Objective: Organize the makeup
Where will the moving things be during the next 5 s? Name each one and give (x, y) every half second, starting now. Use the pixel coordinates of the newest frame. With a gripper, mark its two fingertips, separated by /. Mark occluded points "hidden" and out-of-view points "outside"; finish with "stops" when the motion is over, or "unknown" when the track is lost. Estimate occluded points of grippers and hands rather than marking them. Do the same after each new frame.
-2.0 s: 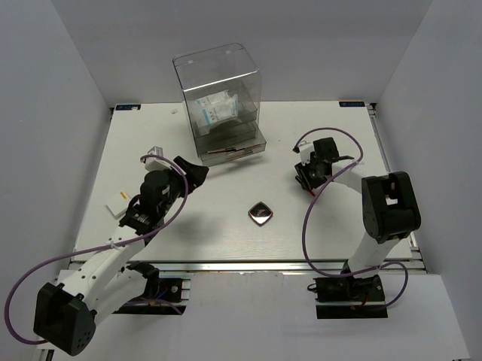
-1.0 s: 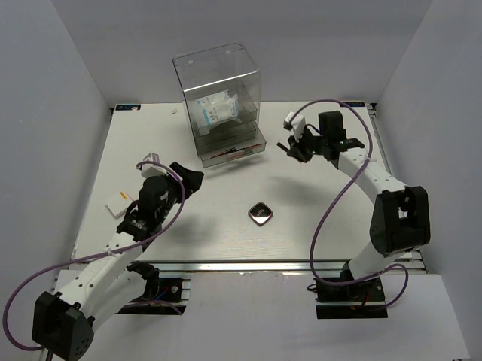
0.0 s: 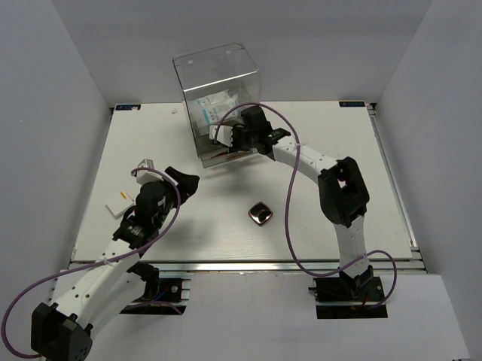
red lip gloss tube with black cap: hidden hidden (236, 129) (231, 137) (232, 142) (227, 133) (225, 134) hidden hidden hidden hidden
clear upper drawer: (230, 147) (230, 147) (230, 147) (230, 147) (230, 144) (226, 133) stops
robot's left gripper: (182, 188)/(197, 177) (183, 189)/(199, 178) (183, 190)/(199, 178) (183, 190)/(198, 179) (180, 193)/(195, 181) (180, 192)/(195, 180) (188, 186)/(195, 179) (217, 173)/(224, 163) (225, 148)/(226, 139) (226, 139)/(226, 138) (234, 156)/(234, 155)
robot's right gripper: (230, 142)/(230, 139) (231, 143)/(231, 135) (239, 163)/(239, 163) (246, 169)/(246, 169) (237, 161)/(237, 157) (227, 147)/(227, 134) (233, 145)/(233, 145) (284, 137)/(286, 135) (290, 143)/(292, 142) (293, 143)/(295, 141) (293, 150)/(296, 149)

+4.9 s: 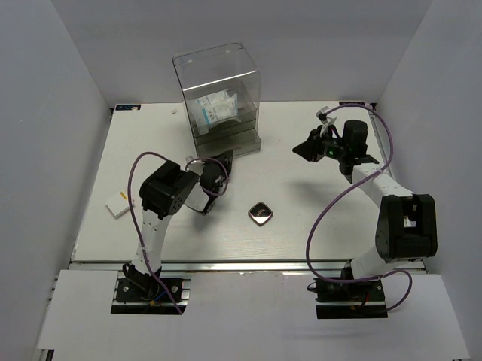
black square compact: (261, 214) (261, 214) (261, 214) (261, 213) (261, 212) hidden hidden hidden (235, 153) stops
robot's left gripper: (232, 152)/(232, 151) (236, 169)/(235, 155) (224, 179)/(230, 161) (173, 200)/(188, 179) (149, 208)/(165, 188) (160, 212)/(178, 195) (161, 210)/(179, 192) (161, 210)/(179, 193) (156, 205)/(173, 190) (153, 192)/(172, 181) (154, 192)/(174, 182)
robot's right gripper: (293, 149)/(295, 147) (280, 177)/(287, 169) (257, 209)/(269, 194) (256, 221)/(271, 207) (259, 219)/(271, 207) (237, 168)/(249, 154) (233, 150)/(248, 140) (232, 149)/(249, 139) (252, 158)/(255, 154) (254, 179)/(258, 172) (255, 181)/(259, 174)

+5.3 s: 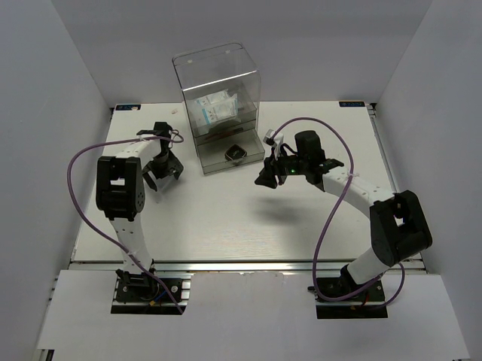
plain white square palette: (164, 183) (165, 179) (165, 176) (162, 175) (156, 175) (158, 178) (166, 187) hidden hidden hidden (249, 147)
robot's left gripper: (155, 190)/(175, 179) (159, 189)/(176, 176) (167, 185)/(181, 169) (167, 185)/(177, 167) (160, 187)/(169, 169) (157, 192)/(166, 176) (184, 190)/(199, 176) (209, 169)/(225, 157) (218, 146)/(237, 140) (222, 146)/(241, 141) (225, 147)/(246, 141)
robot's right gripper: (255, 181)/(259, 174) (255, 181)/(259, 174) (255, 181)/(259, 174) (255, 181)/(259, 174) (255, 181)/(259, 174) (255, 181)/(260, 173) (257, 181)/(261, 173) (265, 175)/(270, 168) (267, 173)/(272, 166) stops

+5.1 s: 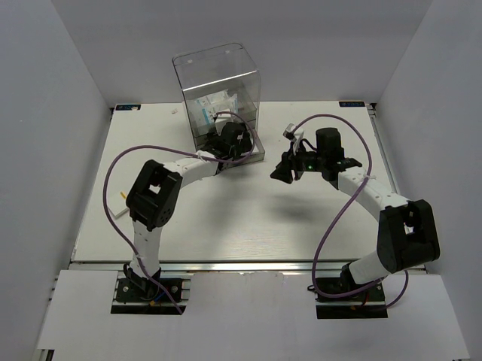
white box with yellow label: (119, 204) (119, 204) (119, 204) (119, 204) (121, 204) (121, 204) (122, 202) (127, 199) (167, 185) (207, 171) hidden
robot's left gripper: (225, 147)/(246, 142) (210, 146)/(231, 138) (157, 175)/(174, 158) (128, 205)/(141, 185) (114, 219)/(131, 201) (112, 214)/(131, 200) (114, 214)/(132, 201) (114, 210)/(131, 196) (145, 194)/(160, 179) (211, 180)/(226, 168) (219, 155)/(237, 146)
robot's right gripper: (270, 175)/(276, 167) (270, 178)/(276, 168) (272, 183)/(278, 171) (273, 187)/(280, 175) (273, 190)/(280, 178) (273, 189)/(280, 177) (273, 192)/(280, 180) (273, 192)/(280, 180) (273, 192)/(280, 180) (273, 189)/(281, 178) (275, 186)/(283, 175)

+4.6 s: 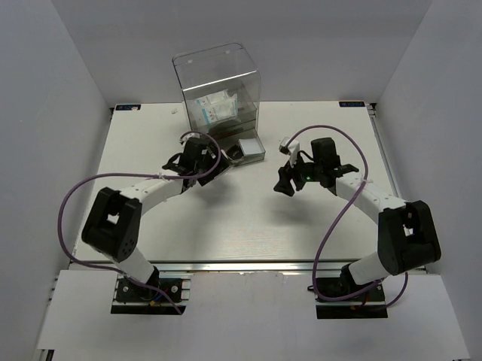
white box with yellow label: (218, 167) hidden hidden hidden (215, 156) stops
robot's left gripper: (215, 175)/(231, 164) (217, 151)/(235, 143) (211, 149)/(230, 143) (209, 151)/(230, 144) (216, 145)/(218, 144) (142, 187)/(157, 168) (129, 217)/(143, 197) (128, 222)/(141, 202) (118, 222)/(133, 203) (113, 215)/(130, 198) (111, 209)/(129, 193)

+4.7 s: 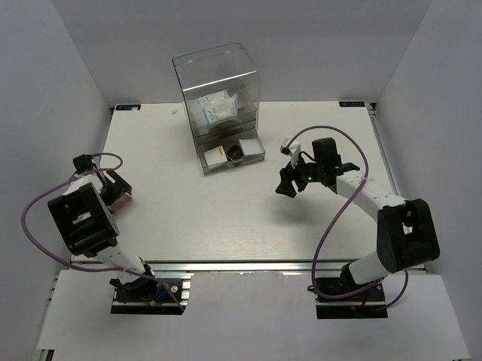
pink palette: (120, 202) (121, 202) (122, 201) (145, 199) (207, 175) hidden hidden hidden (218, 159) stops
robot's left gripper: (112, 211)/(129, 195) (111, 209)/(128, 194) (112, 209)/(129, 197) (141, 205)/(156, 192) (205, 175)/(220, 166) (218, 147)/(236, 140) (211, 153)/(230, 147) (208, 151)/(230, 145) (183, 159)/(205, 149) (161, 186)/(180, 171) (158, 194)/(177, 179)
robot's right gripper: (276, 190)/(283, 179) (275, 189)/(283, 177) (275, 189)/(283, 177) (275, 189)/(283, 177) (275, 185)/(283, 174) (276, 184)/(284, 172) (276, 184)/(284, 172) (276, 185)/(284, 173) (261, 185)/(261, 185) (245, 178)/(245, 178) (234, 159)/(234, 152)

